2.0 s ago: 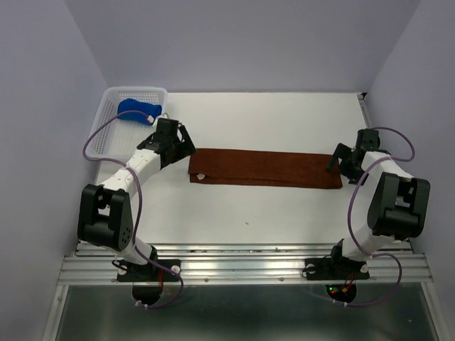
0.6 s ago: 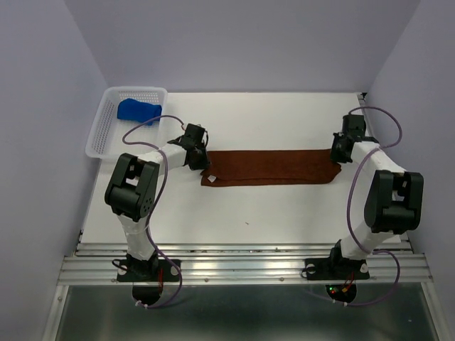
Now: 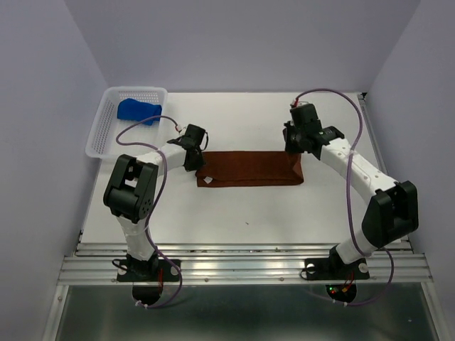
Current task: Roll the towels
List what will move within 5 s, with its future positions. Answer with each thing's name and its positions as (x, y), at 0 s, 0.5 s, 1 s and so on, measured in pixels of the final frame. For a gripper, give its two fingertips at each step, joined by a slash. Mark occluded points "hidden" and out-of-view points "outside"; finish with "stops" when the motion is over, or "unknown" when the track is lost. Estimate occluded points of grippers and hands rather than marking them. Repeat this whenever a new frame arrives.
brown towel: (251, 168) (244, 168) (233, 168) (227, 170) (232, 166) (255, 166) (254, 168) (241, 170) (234, 171) (229, 172) (228, 173)
robot's left gripper: (197, 168)/(197, 168) (196, 169)/(196, 169) (195, 169)/(195, 169) (195, 171)/(195, 171) (194, 170)/(194, 170) (193, 170)/(193, 170) (194, 170)/(194, 170) (195, 170)/(195, 170) (195, 170)/(195, 170) (193, 171)/(194, 171) (177, 172)/(182, 169)
robot's right gripper: (288, 147)/(289, 147) (254, 147)/(255, 147) (222, 148)/(223, 148) (209, 150)/(210, 150) (239, 142)/(240, 142) (327, 135)/(328, 136) (313, 140)/(314, 140) (258, 144)/(259, 144) (218, 151)/(220, 150) (207, 154)/(209, 153) (186, 165)/(201, 159)

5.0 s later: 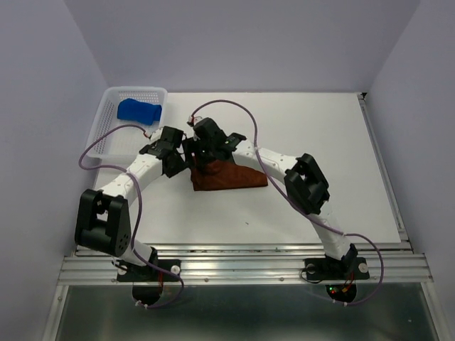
robot's left gripper: (177, 172)/(182, 169) (182, 172)/(199, 164) (202, 182)/(220, 178) (214, 174)/(214, 174) (200, 161)/(200, 161) (190, 159)/(198, 154) (183, 156)/(201, 143) (210, 167)/(230, 159) (200, 157)/(218, 147) (199, 154)/(217, 145) (200, 168)/(219, 159)
robot's right gripper: (186, 165)/(201, 159) (198, 153)/(220, 146) (242, 171)/(265, 169) (246, 169)/(269, 166) (250, 167)/(274, 165) (251, 169)/(274, 166) (240, 167)/(262, 162) (235, 184)/(255, 178) (235, 185)/(254, 179) (235, 180)/(254, 174) (238, 155)/(258, 153)

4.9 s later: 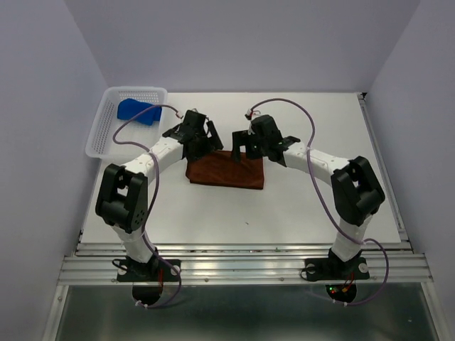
brown towel: (225, 169) (229, 168) (233, 168) (235, 167) (235, 166) (236, 167) (236, 169) (237, 169) (238, 167) stops
robot's left gripper: (201, 157)/(220, 148) (207, 160)/(226, 151) (236, 142)/(255, 141) (225, 135)/(245, 132) (191, 158)/(212, 151) (185, 179)/(206, 170) (187, 186)/(207, 178) (189, 186)/(209, 178) (200, 184)/(219, 179) (203, 186)/(222, 181) (211, 176)/(223, 174)
robot's right gripper: (233, 155)/(254, 151) (241, 166)/(260, 164) (227, 212)/(248, 209) (234, 204)/(250, 185) (233, 211)/(240, 192) (236, 199)/(237, 196) (238, 200)/(238, 200) (241, 182)/(241, 182) (241, 178)/(241, 177) (241, 178)/(244, 175) (245, 181)/(252, 172)

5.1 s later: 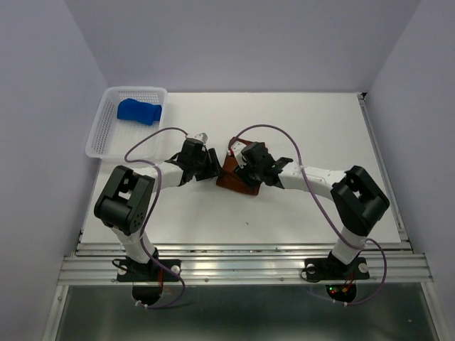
brown towel: (242, 166) (245, 166) (245, 166) (246, 166) (241, 175) (247, 175) (250, 174) (251, 174) (252, 172) stops
robot's left gripper: (212, 175)/(223, 172) (214, 174)/(225, 172) (215, 175)/(227, 173) (215, 175)/(228, 173) (206, 176)/(224, 173) (205, 186)/(224, 182) (214, 183)/(231, 178) (222, 176)/(237, 171) (228, 171)/(239, 167) stops
robot's right gripper: (247, 182)/(256, 172) (258, 185)/(270, 173) (246, 196)/(254, 183) (251, 189)/(252, 189) (240, 197)/(241, 196) (244, 193)/(245, 193) (248, 190)/(249, 190) (251, 190)/(252, 190) (253, 178)/(260, 178) (241, 186)/(251, 179) (252, 186)/(255, 184)

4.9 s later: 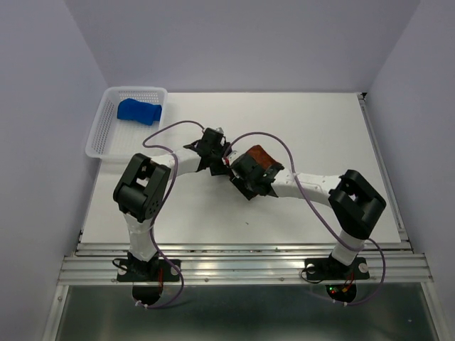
brown towel: (255, 171) (255, 172) (251, 178) (250, 185) (246, 186) (243, 187) (240, 187) (238, 187) (236, 188) stops
robot's left gripper: (226, 172)/(237, 169) (221, 174)/(239, 169) (223, 189)/(239, 181) (237, 184)/(240, 182) (232, 185)/(234, 184) (229, 187)/(232, 186) (228, 188)/(231, 187) (228, 189)/(231, 187) (219, 186)/(235, 179) (205, 178)/(225, 168) (213, 191)/(230, 182)
robot's right gripper: (249, 189)/(256, 182) (250, 186)/(253, 185) (242, 194)/(244, 195) (242, 195)/(243, 196) (239, 197)/(249, 191) (229, 209)/(242, 198) (229, 207)/(242, 195) (232, 207)/(241, 197) (239, 198)/(240, 197) stops

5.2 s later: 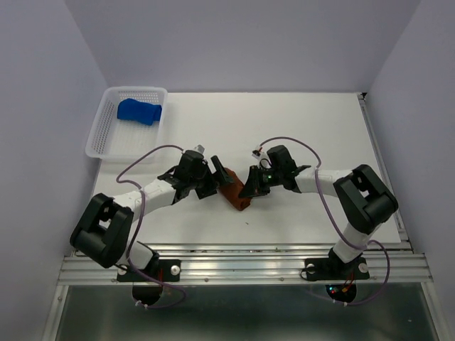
brown towel: (234, 189) (235, 189) (237, 180) (214, 144) (164, 92) (141, 101) (140, 114) (139, 125) (137, 127) (135, 132) (134, 132)
robot's left gripper: (217, 191)/(234, 181) (225, 193)/(241, 183) (237, 185)/(239, 184) (218, 145)/(221, 143) (158, 87)/(161, 85) (140, 104)/(143, 101) (139, 118)/(142, 115) (137, 128)/(140, 125) (131, 136)/(141, 124) (121, 135)/(134, 119) (113, 125)/(127, 107)
robot's right gripper: (239, 197)/(240, 197) (242, 196)/(243, 197) (244, 194)/(247, 195) (255, 167)/(269, 161) (265, 162)/(284, 158) (261, 163)/(281, 160) (257, 164)/(276, 162) (255, 158)/(274, 155) (253, 158)/(272, 154) (253, 158)/(271, 155) (259, 149)/(279, 149)

